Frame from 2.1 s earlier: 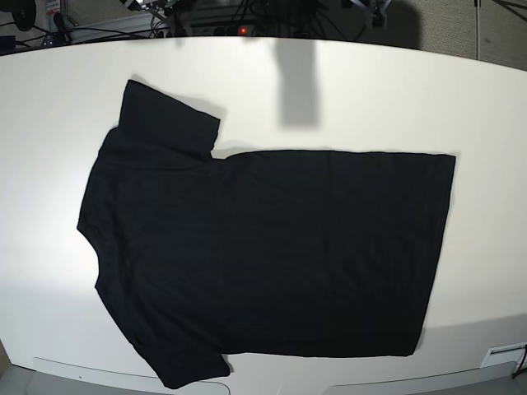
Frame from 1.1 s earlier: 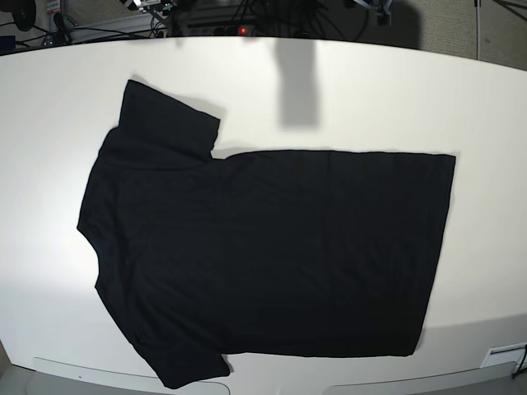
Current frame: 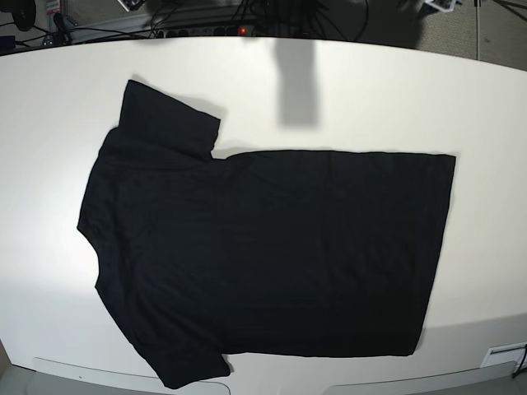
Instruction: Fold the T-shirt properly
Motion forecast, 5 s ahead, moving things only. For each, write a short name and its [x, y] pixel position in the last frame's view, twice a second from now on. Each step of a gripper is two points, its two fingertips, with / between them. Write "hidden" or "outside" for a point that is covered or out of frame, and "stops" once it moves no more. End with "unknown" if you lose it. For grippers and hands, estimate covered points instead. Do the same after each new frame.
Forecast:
robot's left gripper: [406, 15]/[389, 6] [437, 63]/[422, 48] [431, 119]/[419, 103] [417, 133]/[409, 114] [427, 165]/[420, 146] [419, 151]/[418, 150] stops
robot's right gripper: outside [125, 17]/[123, 20] [95, 64]/[87, 73] [91, 63]/[76, 78] [78, 71]/[64, 85] [78, 75]/[63, 89] [71, 100]/[58, 120] [82, 111]/[70, 132] [116, 106]/[107, 125] [142, 114]/[135, 133] [148, 107]/[144, 125]

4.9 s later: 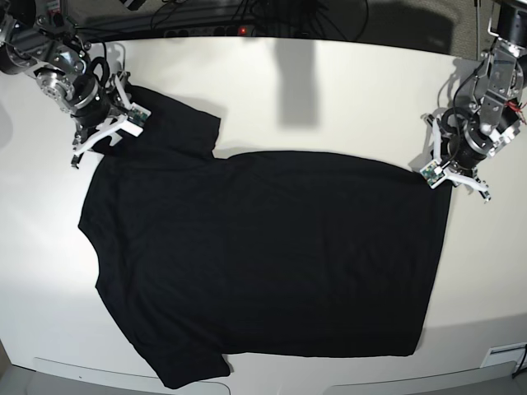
black T-shirt: [252, 244] [250, 242] [249, 207] [255, 187] [259, 193] [264, 212] [268, 223] [270, 222] [270, 222] [273, 223] [274, 205]
robot's left gripper: [415, 150]/[415, 149] [411, 150]/[410, 149] [411, 97]/[411, 96] [430, 79]/[429, 78] [445, 135]/[444, 135] [452, 167]/[451, 166] [432, 168]/[432, 167] [472, 186]/[457, 174] [431, 193]/[431, 193] [428, 176]/[428, 176] [427, 153]/[427, 153]
robot's right gripper: [147, 107]/[142, 126] [127, 126]/[126, 127] [117, 95]/[117, 96] [122, 68]/[121, 69] [120, 131]/[119, 132] [139, 169]/[138, 170] [140, 175]/[139, 176] [143, 191]/[131, 201] [162, 190]/[161, 191] [157, 172]/[157, 172] [173, 153]/[172, 154]

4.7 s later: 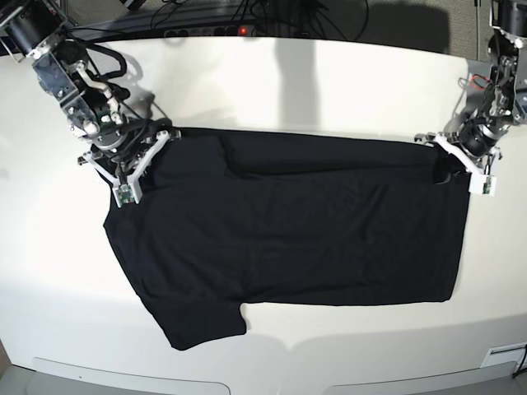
black T-shirt: [274, 224] [273, 192] [273, 160] [272, 157] [271, 154] stops
robot's left gripper: [431, 172]/[431, 172] [424, 138]/[424, 138] [430, 99]/[430, 99] [451, 144]/[451, 144] [475, 205]/[475, 205] [471, 236]/[460, 238] [452, 234]/[440, 234] [462, 232]/[451, 234] [443, 233]/[434, 234] [436, 235]/[435, 235] [423, 238]/[422, 238]
robot's right gripper: [166, 167]/[166, 168] [168, 132]/[167, 132] [145, 91]/[145, 91] [121, 149]/[121, 149] [102, 199]/[102, 199] [122, 226]/[122, 226] [118, 239]/[118, 239] [118, 240]/[118, 240] [118, 239]/[118, 239] [126, 271]/[107, 275] [143, 292]/[124, 296]

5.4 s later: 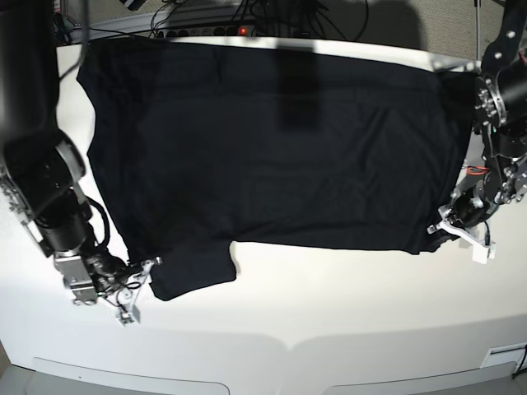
black T-shirt: [268, 153] [268, 153] [268, 154] [268, 155] [268, 157] [269, 160] [273, 150] [279, 130] [277, 118] [283, 110] [283, 105]
robot's left gripper: [423, 234]/[422, 234] [423, 234]/[422, 234] [423, 234]/[422, 234] [424, 238]/[423, 238] [433, 245]/[432, 246] [435, 250]/[435, 250] [451, 232]/[450, 232] [460, 201]/[459, 201] [448, 161]/[447, 161] [486, 157]/[485, 157] [482, 124]/[481, 124]
robot's right gripper: [155, 270]/[138, 276] [155, 262]/[137, 268] [156, 250]/[149, 252] [153, 257]/[152, 257] [143, 276]/[143, 276] [156, 281]/[155, 281] [149, 212]/[149, 213] [117, 184]/[117, 185] [105, 151]/[104, 152] [104, 145]/[103, 145] [105, 125]/[105, 126]

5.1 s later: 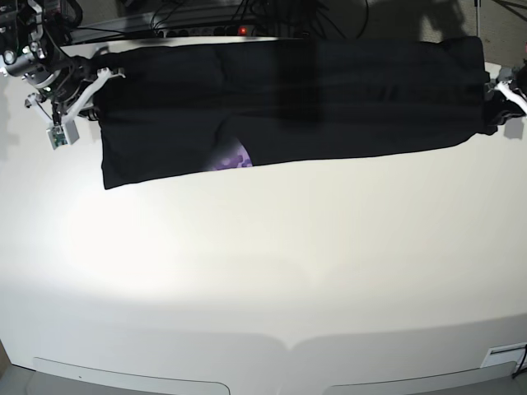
black T-shirt: [282, 105] [282, 105] [282, 105] [282, 105] [282, 105] [286, 107] [306, 113] [323, 117] [312, 116] [287, 115] [280, 116]
robot's left gripper: [482, 122]/[481, 122] [500, 129]/[485, 126] [492, 96]/[479, 95] [480, 102]/[467, 105] [460, 93]/[451, 97] [457, 99]/[456, 99] [473, 134]/[471, 135] [503, 143]/[501, 143] [443, 147]/[441, 147] [336, 137]/[335, 136] [306, 143]/[289, 137]
robot's right gripper: [105, 125]/[105, 126] [115, 148]/[96, 154] [120, 164]/[101, 170] [120, 176]/[101, 182] [120, 176]/[101, 182] [120, 176]/[101, 182] [133, 173]/[114, 179] [238, 130]/[220, 143] [254, 128]/[236, 142] [238, 138]/[219, 152] [235, 138]/[217, 152]

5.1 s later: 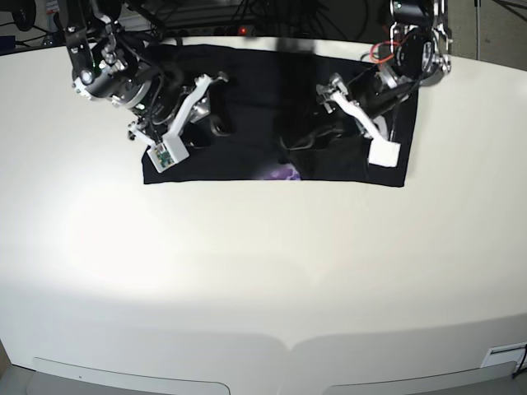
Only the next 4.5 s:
black T-shirt: [278, 116] [278, 116] [278, 116] [279, 116] [280, 116] [282, 124] [246, 131] [279, 128] [311, 124] [336, 120]
robot's left gripper: [294, 143]/[277, 135] [332, 157]/[314, 144] [377, 146]/[355, 135] [380, 142]/[358, 132] [380, 142]/[357, 132] [379, 135]/[357, 125] [379, 129]/[357, 119] [373, 127]/[351, 118] [373, 127]/[351, 117] [386, 134]/[365, 121]
robot's right gripper: [235, 138]/[216, 152] [184, 149]/[166, 159] [134, 141]/[117, 147] [163, 125]/[150, 129] [194, 115]/[182, 122] [185, 147]/[184, 147] [150, 161]/[148, 162] [246, 161]/[245, 162] [374, 127]/[372, 129] [430, 120]/[417, 138]

